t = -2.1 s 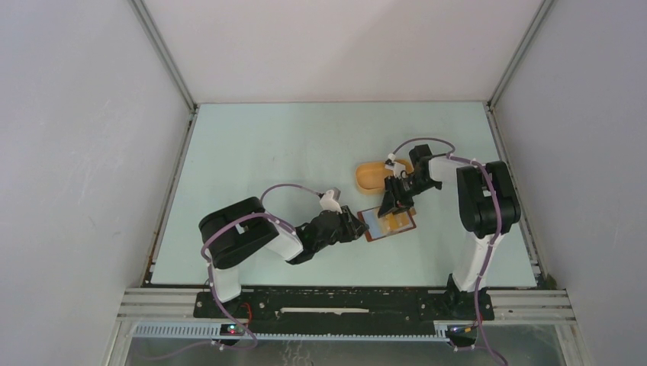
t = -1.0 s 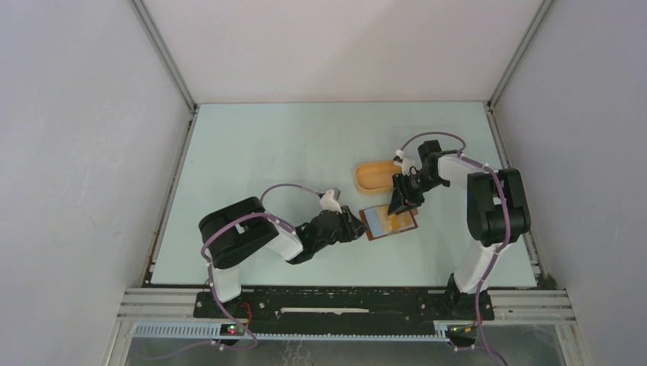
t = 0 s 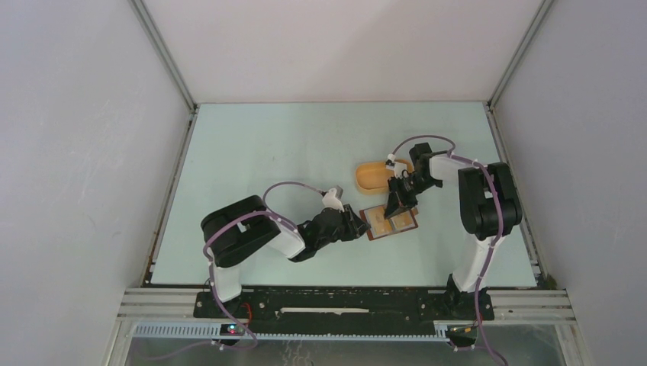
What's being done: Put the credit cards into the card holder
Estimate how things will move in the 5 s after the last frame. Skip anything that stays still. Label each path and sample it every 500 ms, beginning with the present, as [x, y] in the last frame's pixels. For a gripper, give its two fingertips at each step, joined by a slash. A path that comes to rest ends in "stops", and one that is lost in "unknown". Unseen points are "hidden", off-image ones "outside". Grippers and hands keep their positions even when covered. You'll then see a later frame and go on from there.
orange credit card: [379, 221] [378, 222] [377, 222] [377, 222] [377, 224] [376, 226] [374, 226] [374, 226] [375, 234] stops
robot's left gripper: [364, 226]/[369, 225] [356, 227]/[364, 227] [340, 204]/[350, 206] [327, 214]/[346, 216] [347, 231]/[363, 227] [354, 228]/[372, 222] [339, 219]/[359, 220] [352, 213]/[367, 215] [360, 222]/[371, 221] [342, 231]/[355, 229] [353, 241]/[365, 233]
robot's right gripper: [385, 217]/[385, 217] [384, 215]/[387, 214] [397, 194]/[401, 191] [409, 204]/[421, 197] [408, 216]/[417, 212] [404, 214]/[411, 212] [404, 214]/[411, 212] [404, 215]/[410, 213] [403, 215]/[408, 214] [402, 213]/[409, 210] [400, 218]/[406, 216]

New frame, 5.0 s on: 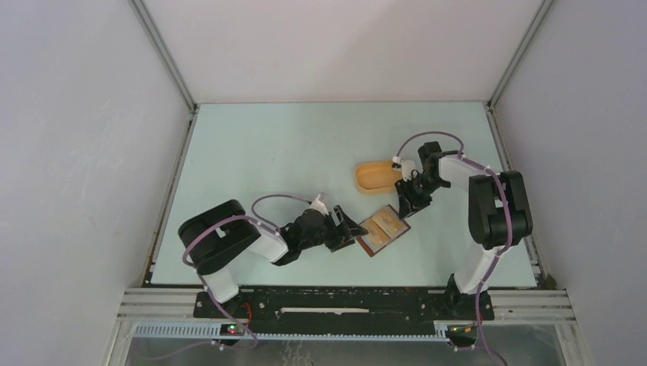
robot's left gripper: [354, 241]/[366, 232] [361, 235]/[371, 226] [365, 232]/[373, 225] [367, 229]/[375, 223] [368, 227]/[376, 221] [371, 225]/[379, 220] [376, 221]/[385, 216] [379, 219]/[389, 216] [379, 215]/[391, 213] stops

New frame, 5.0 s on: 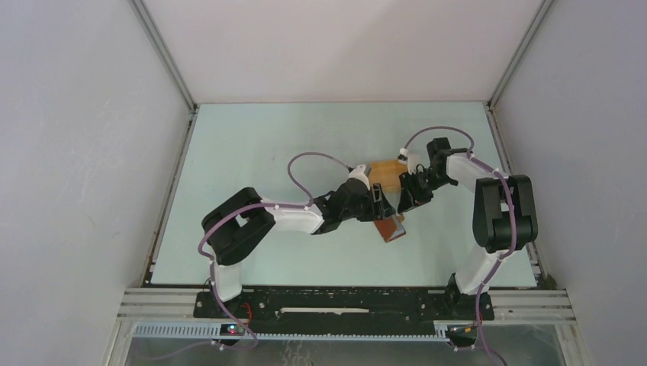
robot's left gripper: [380, 212]/[394, 211] [381, 211]/[394, 210] [381, 211]/[393, 210] [381, 210]/[392, 209] [385, 205]/[394, 205] [390, 207]/[395, 208] [391, 209]/[392, 209] [388, 215]/[389, 215] [383, 222]/[386, 224] stops
robot's right gripper: [399, 211]/[404, 209] [397, 209]/[402, 206] [398, 211]/[403, 209] [403, 208]/[403, 208] [408, 205]/[408, 205] [404, 208]/[404, 208] [405, 209]/[405, 209] [401, 211]/[401, 211] [393, 213]/[393, 213] [398, 208]/[398, 208] [388, 217]/[388, 217]

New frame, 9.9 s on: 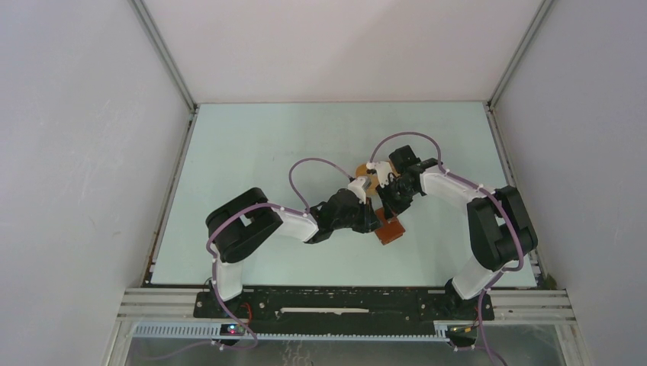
robot's right gripper: [386, 218]/[386, 218] [385, 219]/[385, 219] [389, 206]/[395, 202] [399, 213]/[399, 213] [397, 217]/[397, 217] [395, 218]/[395, 218] stops

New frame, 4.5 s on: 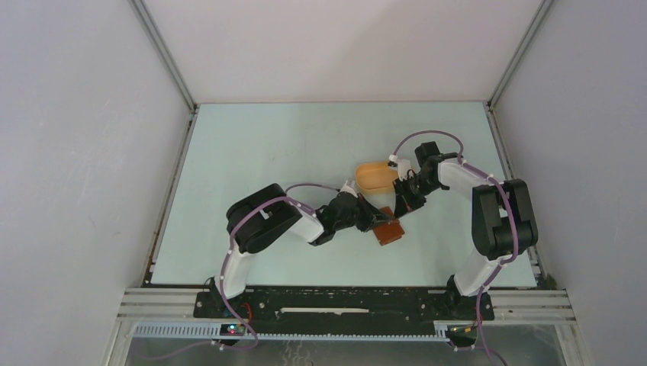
robot's left gripper: [390, 217]/[390, 217] [390, 216]/[390, 216] [386, 218]/[386, 218] [383, 221]/[383, 221] [381, 222]/[381, 222] [381, 222]/[381, 222] [381, 222]/[381, 222] [380, 222]/[380, 222] [379, 222]/[379, 222] [371, 222]/[372, 222] [353, 227]/[354, 227]
robot's right gripper: [395, 217]/[395, 217] [392, 221]/[392, 221] [398, 225]/[398, 225] [398, 225]/[398, 225] [394, 222]/[394, 222] [388, 224]/[388, 218] [384, 225]/[384, 223] [383, 225]/[383, 225] stops

